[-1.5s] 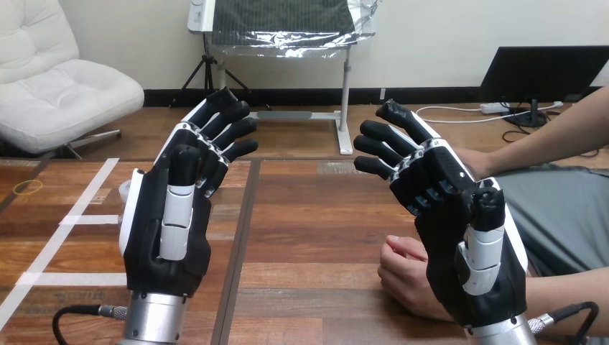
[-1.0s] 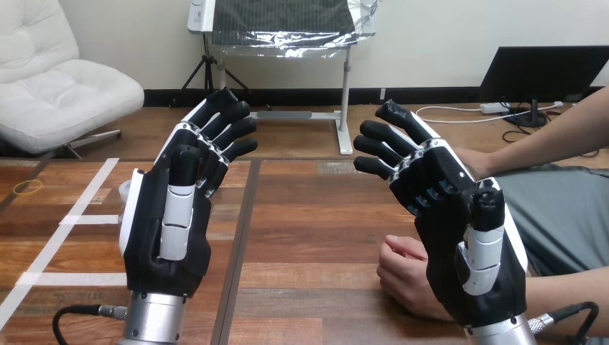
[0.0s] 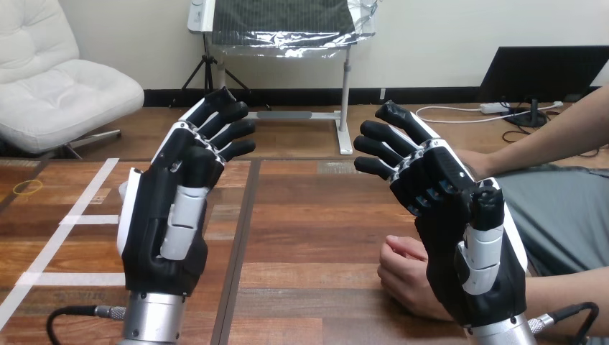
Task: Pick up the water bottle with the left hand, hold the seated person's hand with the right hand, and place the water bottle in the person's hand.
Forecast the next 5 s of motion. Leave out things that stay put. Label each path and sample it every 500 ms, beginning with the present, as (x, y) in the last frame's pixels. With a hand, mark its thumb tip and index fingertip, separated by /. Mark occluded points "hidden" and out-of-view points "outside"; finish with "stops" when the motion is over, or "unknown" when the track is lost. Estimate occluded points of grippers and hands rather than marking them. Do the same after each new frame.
left robot hand: (201, 151)/(228, 92) (228, 164)/(207, 77) (256, 178)/(186, 62) (261, 178)/(152, 42) (235, 160)/(106, 22) (204, 140)/(59, 6) (187, 137)/(40, 26) (183, 140)/(45, 48) (181, 139)/(54, 59) (181, 144)/(62, 70) (188, 151)/(75, 80)

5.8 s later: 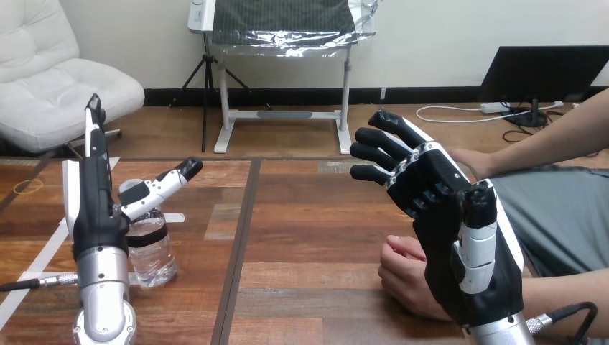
left robot hand: (199, 164)/(95, 96) (197, 166)/(94, 100) (195, 170)/(93, 107) (194, 181)/(94, 121) (194, 193)/(95, 136) (193, 203)/(97, 149) (193, 207)/(99, 157) (193, 211)/(102, 165) (197, 202)/(106, 158) (200, 196)/(109, 153) (200, 197)/(110, 158)

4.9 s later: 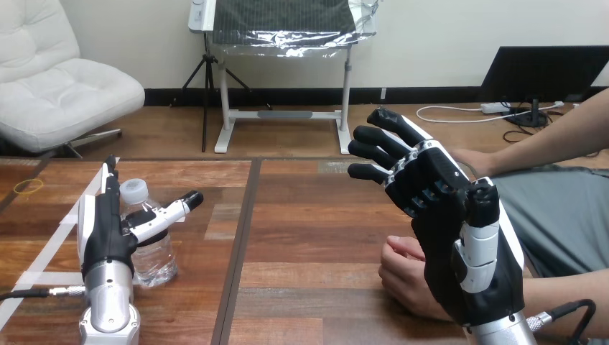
left robot hand: (200, 196)/(110, 157) (200, 198)/(111, 161) (200, 200)/(111, 163) (199, 204)/(111, 168) (198, 209)/(111, 175) (198, 211)/(112, 178) (199, 211)/(114, 180) (199, 212)/(120, 184) (199, 212)/(133, 189) (198, 207)/(149, 189) (195, 204)/(158, 190)

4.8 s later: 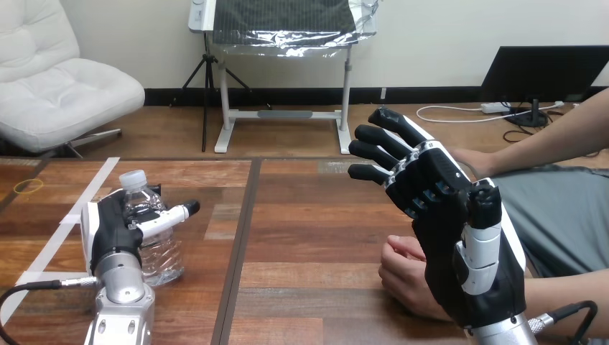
clear plastic water bottle: (150, 231) (147, 233) (146, 228) (148, 219) (151, 199) (155, 175) (161, 163) (167, 154) (169, 156) stops
left robot hand: (197, 205)/(158, 189) (191, 203)/(158, 192) (189, 198)/(159, 188) (192, 189)/(164, 179) (197, 170)/(168, 156) (205, 147)/(175, 131) (213, 135)/(183, 118) (222, 126)/(191, 108) (224, 128)/(193, 111) stops
right robot hand: (485, 188)/(371, 116) (485, 188)/(371, 116) (485, 188)/(372, 116) (484, 183)/(376, 116) (470, 168)/(384, 113) (471, 145)/(406, 93) (465, 145)/(422, 90) (457, 152)/(436, 92) (466, 182)/(454, 116) (486, 208)/(475, 141) (500, 229)/(491, 160)

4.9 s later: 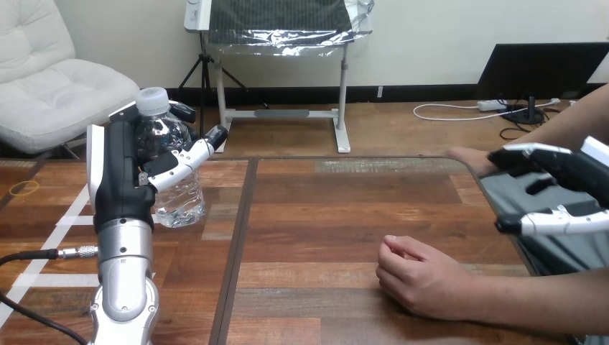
right robot hand: (498, 224)/(488, 156) (511, 248)/(501, 177) (517, 274)/(499, 193) (516, 299)/(486, 213) (509, 316)/(476, 231) (502, 325)/(465, 243) (501, 330)/(463, 249) (503, 333)/(467, 254) (504, 335)/(469, 259) (504, 336)/(471, 263) (503, 337)/(475, 268)

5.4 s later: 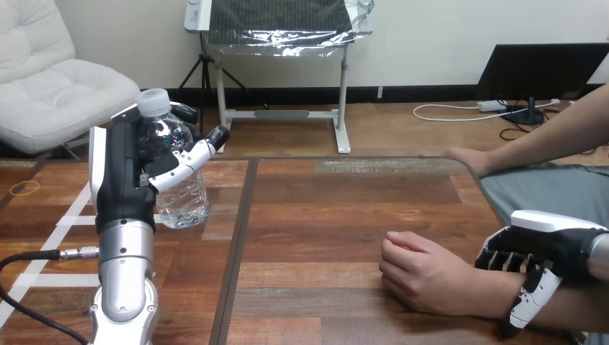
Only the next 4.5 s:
right robot hand: (501, 337)/(478, 272) (495, 333)/(481, 273) (489, 329)/(485, 274) (488, 330)/(486, 274) (493, 335)/(486, 274) (499, 338)/(486, 274) (505, 339)/(485, 274) (504, 339)/(483, 273) (497, 336)/(481, 271) (486, 330)/(479, 269)

